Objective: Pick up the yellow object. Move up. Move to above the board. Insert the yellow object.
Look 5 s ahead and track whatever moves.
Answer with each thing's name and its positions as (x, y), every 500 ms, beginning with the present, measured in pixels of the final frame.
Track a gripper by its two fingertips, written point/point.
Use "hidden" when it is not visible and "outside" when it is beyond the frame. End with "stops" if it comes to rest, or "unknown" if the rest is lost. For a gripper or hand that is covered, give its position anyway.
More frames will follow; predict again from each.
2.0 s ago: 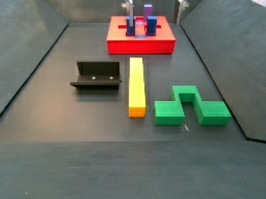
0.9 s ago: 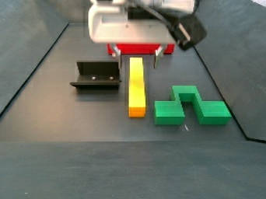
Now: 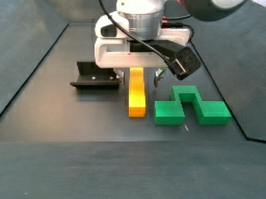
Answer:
yellow rectangular bar: (137, 86) (139, 86) (142, 86) (144, 85) (142, 83) (142, 67) (147, 38) hidden hidden hidden hidden
gripper: (123, 85)/(153, 85) (131, 86)/(149, 86) (134, 86)/(147, 85) (135, 86)/(149, 86) (134, 84)/(147, 84) (135, 70)/(149, 70) (136, 17)/(154, 17) outside outside outside outside

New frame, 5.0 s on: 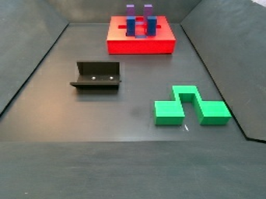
yellow rectangular bar: hidden hidden hidden (146, 0) (145, 0) (142, 0) (139, 0) (139, 3) (139, 6) (140, 7) (142, 9)
gripper: outside outside outside outside outside outside outside (131, 5)/(141, 4) (132, 6)/(142, 5) (134, 8)/(144, 7) (135, 10)/(145, 9)

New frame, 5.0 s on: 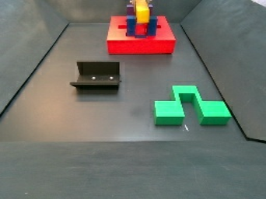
yellow rectangular bar: (142, 9) (141, 15) (141, 21) stops
gripper: (135, 10)/(145, 9) (135, 16)/(145, 16) (135, 22)/(144, 22) (134, 25)/(144, 24) stops

